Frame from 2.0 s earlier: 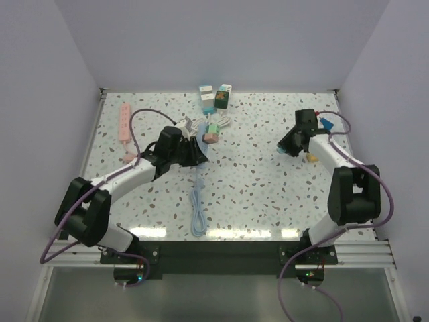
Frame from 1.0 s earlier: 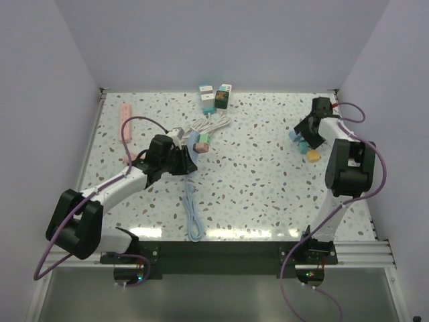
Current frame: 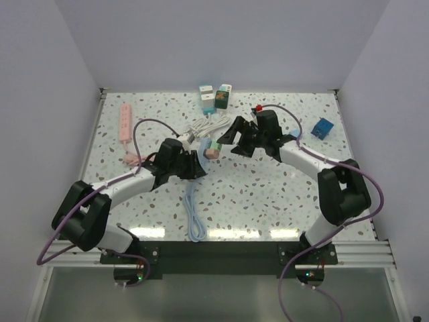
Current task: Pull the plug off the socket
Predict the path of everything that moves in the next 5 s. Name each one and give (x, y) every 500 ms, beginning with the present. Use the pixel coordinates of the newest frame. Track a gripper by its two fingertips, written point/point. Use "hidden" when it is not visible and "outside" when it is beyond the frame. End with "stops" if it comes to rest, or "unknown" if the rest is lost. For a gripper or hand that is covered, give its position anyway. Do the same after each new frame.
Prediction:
light blue power strip: (201, 160) (203, 161) (203, 160) (202, 163) (204, 165) (207, 165) (196, 159) (194, 154) (192, 156) (191, 157) (195, 157)
light green plug: (216, 146) (219, 147) (218, 146) (217, 149) (219, 151) (221, 152) (229, 159) (273, 145) (296, 140) (301, 141) hidden
pink plug: (212, 154) (216, 155) (216, 154) (215, 157) (216, 159) (218, 159) (203, 150) (203, 146) (200, 149) (200, 150) (205, 151)
robot's left gripper: (200, 173)/(205, 173) (204, 175)/(210, 175) (205, 172)/(215, 173) (208, 173)/(214, 173) (209, 174)/(215, 174) (211, 174)/(217, 174) (198, 170)/(204, 168) (200, 162)/(205, 160) (195, 167)/(200, 166) (195, 167)/(200, 166) (199, 168)/(205, 167)
robot's right gripper: (218, 141)/(231, 150) (216, 145)/(219, 147) (214, 144)/(217, 146) (212, 147)/(216, 149) (215, 149)/(218, 151) (218, 149)/(222, 151) (227, 152)/(231, 154) (269, 140)/(273, 144) (296, 135)/(299, 139) (302, 129)/(312, 144) (244, 129)/(258, 138)

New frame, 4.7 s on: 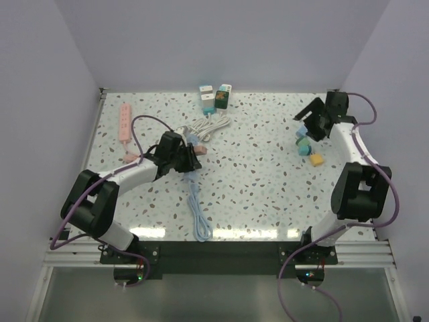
light blue power strip: (191, 157) (198, 158) (200, 158) (200, 158) (196, 158) (179, 149) (142, 136) (126, 137) stops
teal plug: (304, 150) hidden hidden hidden hidden hidden hidden hidden (313, 143) hidden (313, 143)
pink plug: (200, 150) (208, 152) (210, 152) (213, 152) (225, 150) (263, 150) (302, 148) (306, 148) (301, 154) hidden hidden
robot's left gripper: (195, 167)/(201, 166) (204, 168)/(209, 167) (206, 168)/(211, 168) (205, 169)/(210, 168) (208, 168)/(213, 167) (193, 161)/(199, 159) (142, 146)/(147, 144) (128, 144)/(133, 141) (113, 140)/(131, 129) (141, 138)/(159, 130) (147, 151)/(165, 144)
robot's right gripper: (294, 119)/(305, 133) (218, 144)/(232, 150) (204, 150)/(218, 154) (205, 152)/(213, 154) (219, 153)/(227, 155) (269, 144)/(277, 149) (300, 149)/(307, 155) (305, 141)/(315, 150) (287, 124)/(303, 137) (219, 128)/(233, 138) (213, 119)/(216, 123)

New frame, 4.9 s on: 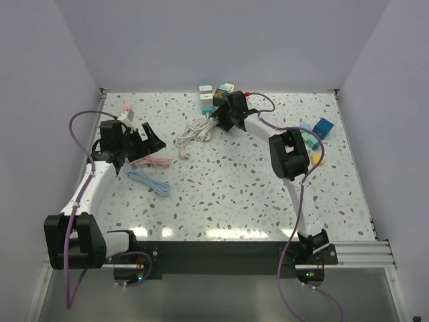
white power strip: (223, 97) (223, 114) (227, 147) (227, 148) (227, 148) (225, 154) (222, 163) (212, 166) (207, 168) (203, 173) (197, 178)
dark green cube plug: (221, 98) (224, 115) (228, 152) (228, 152) (228, 152) (228, 157) (227, 165) (220, 168) (217, 171) (214, 177) (209, 183)
light teal plug: (224, 89) (221, 105) (224, 140) (224, 141) (224, 141) (223, 146) (222, 154) (215, 156) (213, 159) (225, 153) (257, 142)
robot's left gripper: (147, 152)/(165, 144) (153, 152)/(169, 145) (164, 156)/(180, 150) (165, 157)/(181, 151) (165, 160)/(181, 154) (166, 164)/(181, 157) (181, 157)/(196, 150) (194, 155)/(209, 147) (205, 152)/(211, 150) (204, 156)/(210, 154) (198, 163)/(204, 161)
robot's right gripper: (211, 116)/(217, 124) (228, 141)/(230, 143) (232, 179)/(250, 183) (224, 125)/(240, 123) (217, 140)/(232, 136) (222, 147)/(227, 145) (214, 157)/(220, 157) (207, 158)/(212, 158) (206, 160)/(211, 160) (215, 157)/(219, 158) (255, 133)/(260, 136)

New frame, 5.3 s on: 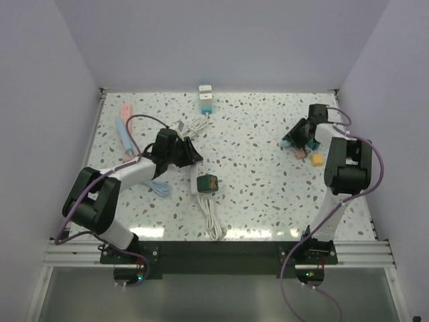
white power strip: (195, 178) (193, 180) (196, 178) (199, 175) (200, 173) (201, 171) (199, 166) (202, 164) (194, 163) (147, 144) (134, 150)
dark green cube plug: (207, 184) (206, 186) (208, 183) (211, 180) (212, 178) (213, 175) (210, 168) (213, 165) (252, 144) (290, 129) (295, 124)
robot's left gripper: (196, 160)/(202, 158) (194, 162)/(200, 160) (198, 159)/(204, 157) (200, 157)/(206, 155) (202, 153)/(208, 151) (201, 155)/(212, 150) (204, 158)/(210, 156) (206, 156)/(211, 154) (199, 163)/(205, 161) (145, 138)/(151, 134) (133, 152)/(139, 148)
robot's right gripper: (284, 140)/(288, 144) (288, 133)/(299, 145) (239, 140)/(253, 147) (211, 166)/(226, 166) (205, 178)/(217, 178) (206, 177)/(216, 176) (202, 168)/(213, 168) (207, 165)/(217, 166) (240, 141)/(251, 144) (285, 124)/(295, 133) (291, 117)/(300, 127)

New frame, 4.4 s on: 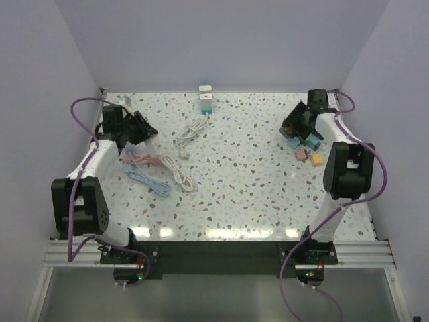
light blue power strip: (124, 135) (119, 140) (115, 145) stops
white power strip: (149, 143) (136, 149) (129, 151) stops
teal power strip: (206, 101) (206, 101) (206, 101) (206, 101) (206, 102) (205, 105) (211, 126) (218, 141) (219, 143) (220, 147) (220, 155)
white cube plug: (206, 101) (206, 101) (206, 101) (206, 101) (206, 102) (205, 105) (216, 125) (225, 141) (226, 142) (226, 147) (228, 156)
white cube plug: (206, 91) (206, 91) (206, 91) (206, 91) (206, 92) (205, 95) (211, 118) (218, 134) (219, 136) (220, 140) (223, 148)
robot's left gripper: (152, 135)/(158, 132) (134, 152)/(140, 148) (118, 147)/(134, 137) (133, 131)/(150, 122) (174, 132)/(191, 129) (190, 138)/(191, 138) (213, 171)/(216, 171) (208, 173)/(228, 169) (181, 158)/(199, 150) (178, 164)/(196, 156) (181, 166)/(199, 158)
robot's right gripper: (283, 126)/(293, 134) (291, 116)/(299, 126) (292, 119)/(302, 130) (288, 96)/(304, 110) (249, 130)/(266, 138) (250, 134)/(268, 141) (248, 134)/(265, 141) (227, 135)/(245, 133) (220, 149)/(236, 139) (219, 151)/(231, 143) (222, 160)/(233, 156)

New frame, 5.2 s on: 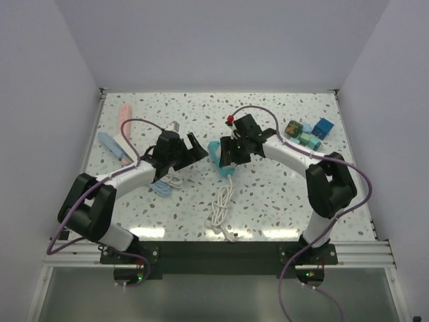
teal power strip: (221, 158) (220, 164) (217, 160) (210, 165) (206, 166) stops
white cube plug: (229, 160) (229, 166) (225, 163) (226, 158) (249, 150) (276, 146) (288, 145) hidden hidden hidden hidden
white cube plug: (224, 152) (224, 157) (221, 154) (214, 159) (213, 161) (213, 161) (213, 162) (215, 163) (216, 163) (218, 162) (235, 157)
robot's left gripper: (190, 162)/(207, 153) (202, 156)/(217, 147) (214, 151)/(221, 146) (209, 155)/(214, 152) (206, 157)/(211, 154) (206, 154)/(211, 152) (206, 156)/(211, 154) (210, 157)/(215, 155) (211, 157)/(216, 156) (211, 157)/(217, 156) (208, 159)/(214, 157)
robot's right gripper: (221, 165)/(232, 163) (219, 170)/(230, 170) (216, 166)/(226, 166) (217, 162)/(227, 163) (264, 135)/(275, 140) (281, 137)/(291, 147) (288, 125)/(302, 139) (221, 149)/(239, 154) (208, 161)/(226, 161) (210, 163)/(222, 163) (230, 156)/(240, 156)

